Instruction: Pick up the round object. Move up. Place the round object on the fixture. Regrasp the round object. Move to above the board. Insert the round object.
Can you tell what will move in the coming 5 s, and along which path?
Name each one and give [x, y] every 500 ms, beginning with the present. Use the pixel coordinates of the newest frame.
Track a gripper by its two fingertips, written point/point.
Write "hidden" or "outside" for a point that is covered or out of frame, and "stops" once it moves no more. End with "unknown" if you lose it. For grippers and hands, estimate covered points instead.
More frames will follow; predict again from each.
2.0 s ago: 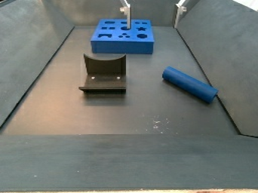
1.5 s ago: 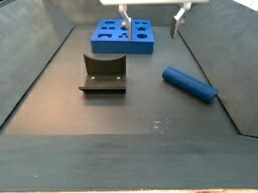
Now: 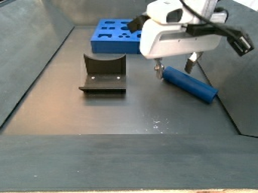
blue cylinder: [190, 85] [188, 87] [187, 89] [186, 88] [186, 87] [188, 80] [191, 70] [195, 54] [202, 39] [199, 21] [179, 7]
gripper: [160, 78]/[185, 73] [160, 84]/[183, 78] [166, 86]/[179, 82] [168, 84]/[178, 81] [167, 83]/[177, 80] [168, 75]/[179, 73] [170, 64]/[181, 62] [172, 52]/[184, 50] [177, 34]/[189, 33] [172, 18]/[187, 18] [158, 6]/[175, 8]

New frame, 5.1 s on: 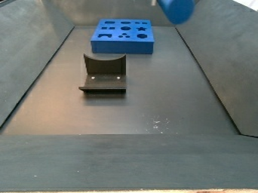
blue cylinder: [175, 5] [156, 3] [138, 9] [122, 24] [110, 28] [103, 35] [106, 56] [105, 60] [104, 60] stops
gripper: [154, 4]/[171, 5] outside [126, 9]/[142, 11] [111, 18]/[127, 19] [101, 17]/[117, 18] [97, 21]/[112, 22] [98, 43]/[112, 43] [97, 45]/[111, 44] [88, 46]/[118, 46] [83, 25]/[116, 25] [80, 2]/[115, 1]

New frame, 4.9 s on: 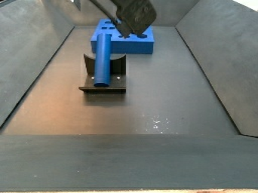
blue cylinder: [103, 60] [103, 60] [103, 60] [103, 60] [103, 60] [103, 60] [103, 60] [103, 60] [103, 60] [103, 60] [93, 48]
gripper: [80, 5]/[116, 5] outside outside outside outside outside outside outside [88, 20]/[120, 18] [89, 40]/[119, 39] [96, 46]/[109, 45]

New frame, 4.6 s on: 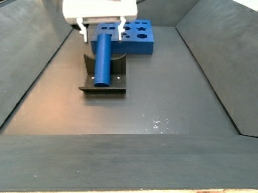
blue cylinder: [103, 60] [90, 45] [78, 29] [60, 9] [63, 2] [105, 0] hidden hidden hidden [127, 4] [126, 8]
gripper: [90, 44]/[119, 43] [92, 42]/[106, 41] [74, 14]/[90, 14] outside outside outside outside outside outside outside outside

